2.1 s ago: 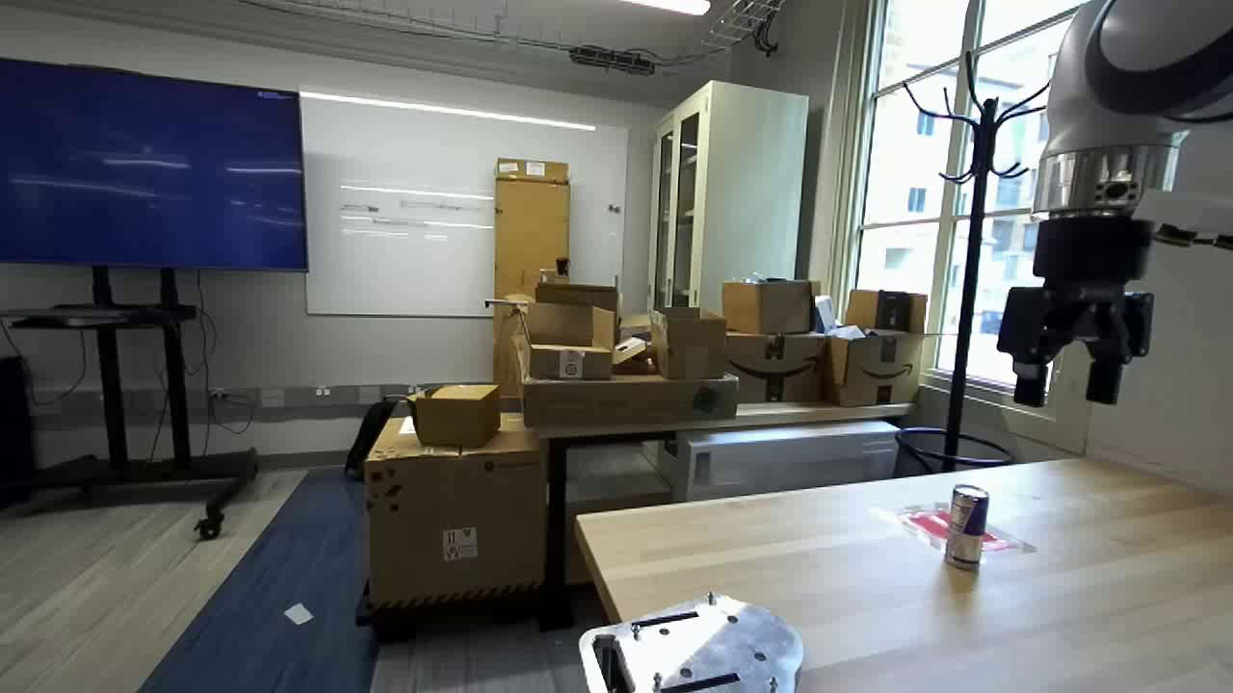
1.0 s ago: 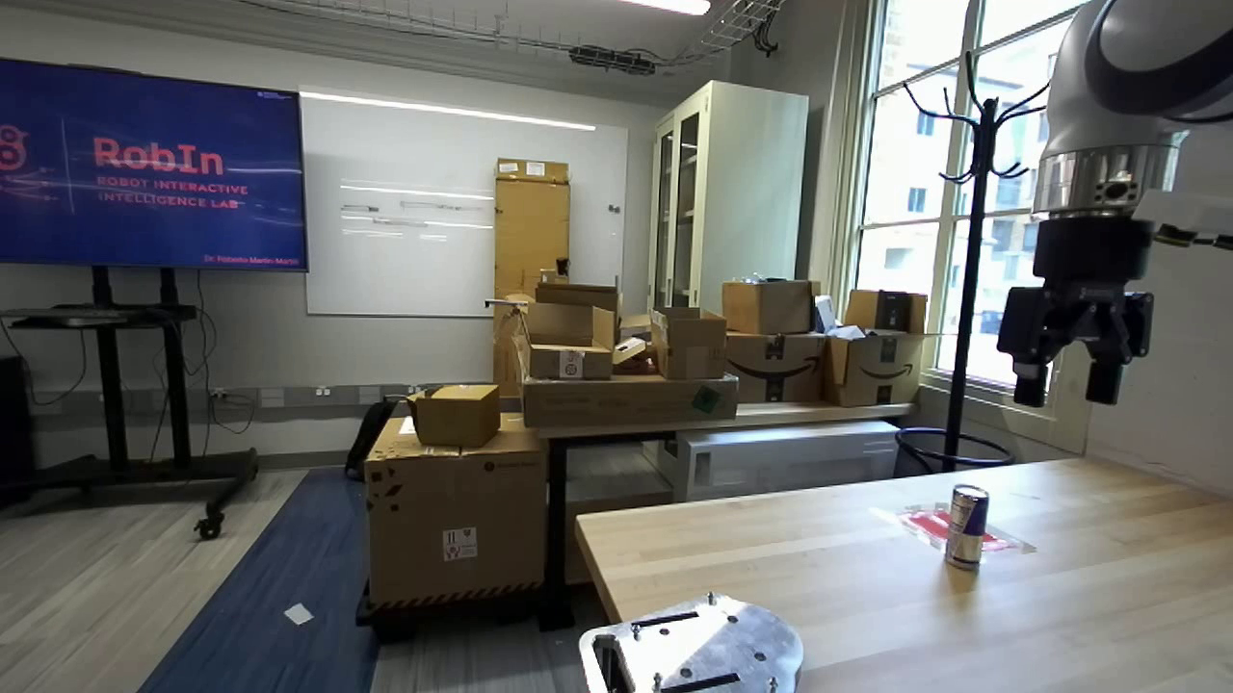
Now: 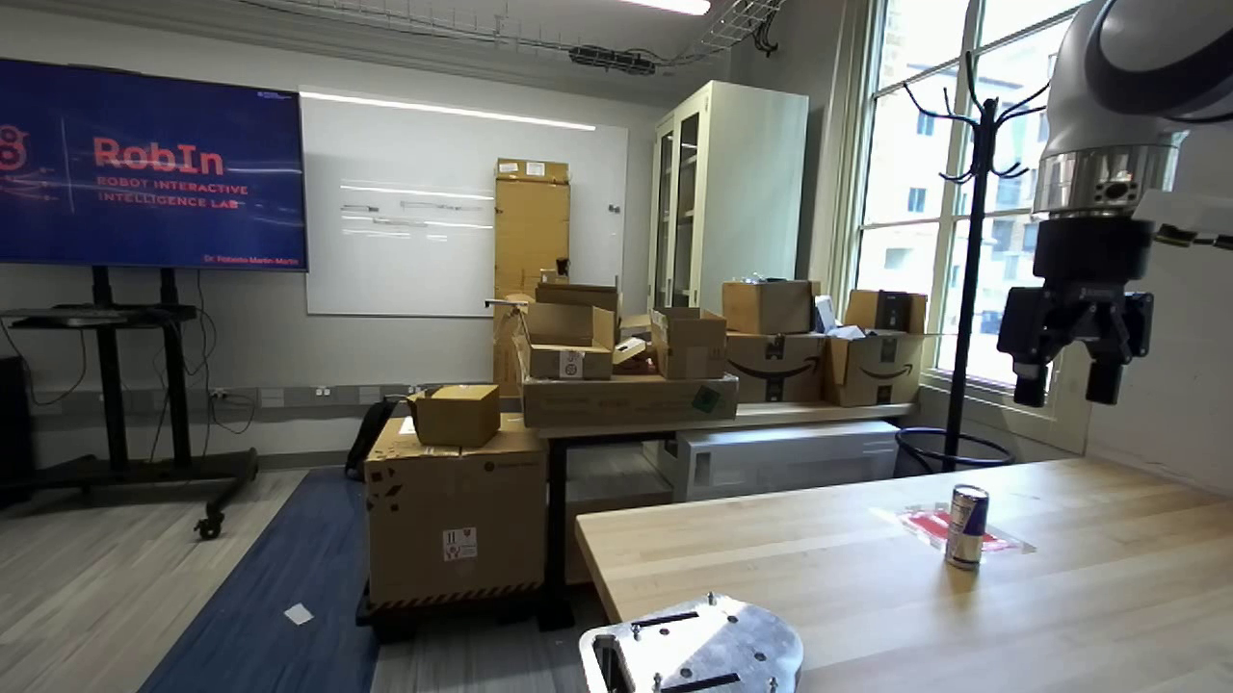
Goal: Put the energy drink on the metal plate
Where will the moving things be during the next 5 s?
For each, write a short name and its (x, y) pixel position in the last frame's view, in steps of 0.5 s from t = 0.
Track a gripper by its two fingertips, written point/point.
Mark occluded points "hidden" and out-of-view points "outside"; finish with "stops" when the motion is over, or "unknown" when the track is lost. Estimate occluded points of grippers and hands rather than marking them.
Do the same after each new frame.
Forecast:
gripper: (1093, 400)/(1032, 404) (1093, 400)/(1032, 404) (1093, 400)/(1032, 404) (1093, 400)/(1032, 404) (1055, 389)/(995, 394) (1038, 410)/(978, 412) (1043, 441)/(982, 441) (1029, 476)/(968, 470) (994, 475)/(940, 473) (996, 484)/(942, 484) (1006, 498)/(951, 497)

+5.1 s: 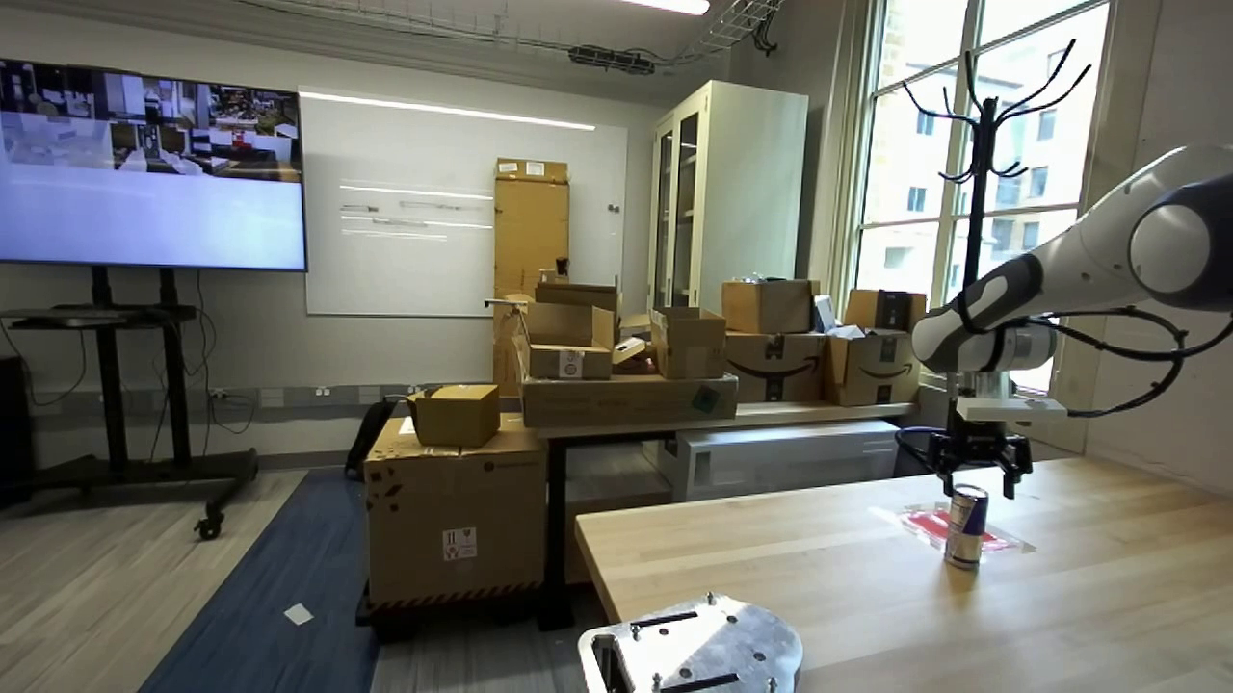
blue and silver energy drink can: (967, 527) (967, 527) (970, 527) (951, 499) (882, 470) (775, 479) (708, 516) (710, 564) (719, 590) stops
gripper: (1007, 499)/(953, 498) (1004, 504)/(950, 503) (996, 515)/(963, 514) (985, 497)/(953, 497) (910, 433)/(883, 436) (797, 445)/(775, 453) (713, 486)/(693, 500) (731, 533)/(712, 550) (740, 558)/(721, 576) (737, 555)/(713, 578) (746, 516)/(715, 542)

